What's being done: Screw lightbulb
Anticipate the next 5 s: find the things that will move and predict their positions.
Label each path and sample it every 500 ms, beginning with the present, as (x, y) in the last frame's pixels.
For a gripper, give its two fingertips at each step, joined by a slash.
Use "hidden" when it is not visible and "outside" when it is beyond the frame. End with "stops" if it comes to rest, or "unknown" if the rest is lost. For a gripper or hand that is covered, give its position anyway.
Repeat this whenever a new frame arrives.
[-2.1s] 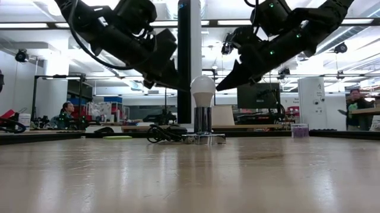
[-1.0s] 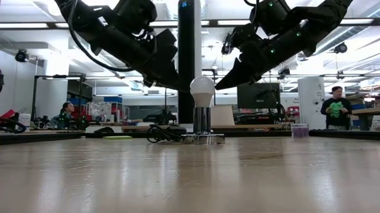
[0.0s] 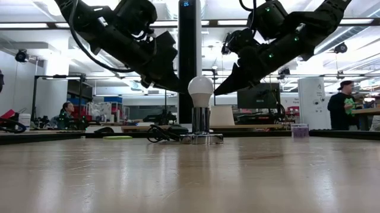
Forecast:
robot's right gripper: (216, 92)/(216, 92) (219, 94)/(219, 94) (214, 89)/(214, 89) (217, 92)/(217, 92) (212, 86)/(212, 86) (217, 91)/(217, 91) (211, 82)/(211, 82) (211, 84)/(211, 84) (211, 104)/(211, 104) (219, 105)/(219, 105) (215, 85)/(215, 85)

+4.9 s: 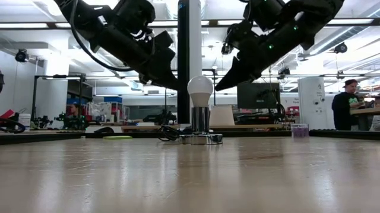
robot's right gripper: (217, 87)/(217, 87) (214, 85)/(214, 85) (215, 86)/(215, 86) (217, 80)/(217, 80) (214, 83)/(214, 83) (220, 85)/(220, 85) (215, 82)/(215, 82) (217, 84)/(217, 84) (218, 81)/(218, 81) (217, 84)/(217, 84) (224, 80)/(224, 80)

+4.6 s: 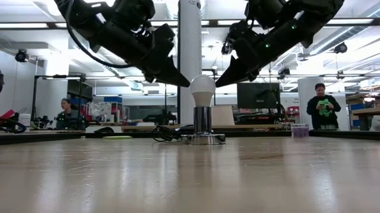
robot's right gripper: (217, 84)/(217, 84) (223, 78)/(223, 78) (216, 84)/(216, 84) (221, 85)/(221, 85) (215, 83)/(215, 83) (215, 83)/(215, 83) (216, 84)/(216, 84) (221, 82)/(221, 82) (217, 84)/(217, 84) (222, 86)/(222, 86) (218, 88)/(218, 88)

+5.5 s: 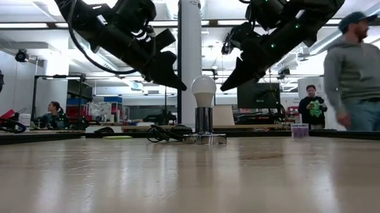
robot's left gripper: (185, 90)/(185, 90) (193, 83)/(193, 83) (188, 84)/(188, 84) (190, 94)/(190, 94) (191, 88)/(191, 88) (189, 91)/(189, 91) (191, 90)/(191, 90) (186, 90)/(186, 90) (194, 84)/(194, 84) (191, 81)/(191, 81) (189, 85)/(189, 85)
robot's right gripper: (222, 87)/(222, 87) (218, 87)/(218, 87) (221, 84)/(221, 84) (217, 87)/(217, 87) (220, 87)/(220, 87) (219, 80)/(219, 80) (220, 84)/(220, 84) (218, 81)/(218, 81) (217, 85)/(217, 85) (221, 92)/(221, 92) (216, 84)/(216, 84)

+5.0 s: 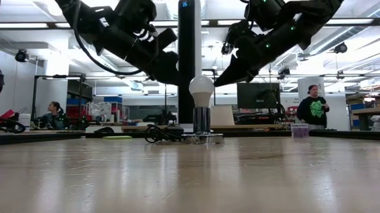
robot's left gripper: (189, 86)/(189, 86) (190, 83)/(190, 83) (181, 89)/(181, 89) (189, 86)/(189, 86) (184, 88)/(184, 88) (190, 83)/(190, 83) (190, 84)/(190, 84) (186, 86)/(186, 86) (189, 82)/(189, 82) stops
robot's right gripper: (216, 83)/(216, 83) (217, 87)/(217, 87) (221, 87)/(221, 87) (215, 85)/(215, 85) (222, 90)/(222, 90) (216, 85)/(216, 85) (216, 91)/(216, 91) (218, 83)/(218, 83) (216, 86)/(216, 86) (217, 81)/(217, 81) (218, 86)/(218, 86)

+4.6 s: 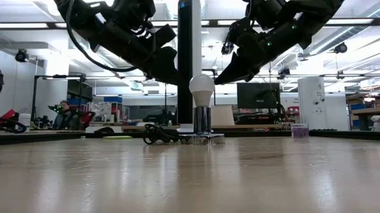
white light bulb: (202, 91) (202, 91) (202, 91) (204, 91) (204, 91) (250, 116) (315, 127) (324, 128) (326, 129) (332, 129) (321, 129)
robot's left gripper: (189, 85)/(189, 85) (189, 85)/(189, 85) (191, 81)/(191, 81) (188, 80)/(188, 80) (193, 79)/(193, 79) (186, 86)/(186, 86) (182, 92)/(182, 92) (182, 92)/(182, 92) (179, 96)/(179, 96) (178, 98)/(178, 98) (177, 99)/(177, 99)
robot's right gripper: (216, 82)/(216, 82) (219, 85)/(219, 85) (217, 83)/(217, 83) (221, 84)/(221, 84) (217, 83)/(217, 83) (230, 97)/(230, 97) (239, 106)/(239, 106) (288, 99)/(288, 99) (312, 117)/(307, 120) (322, 133)/(311, 136) (319, 148)/(310, 146)

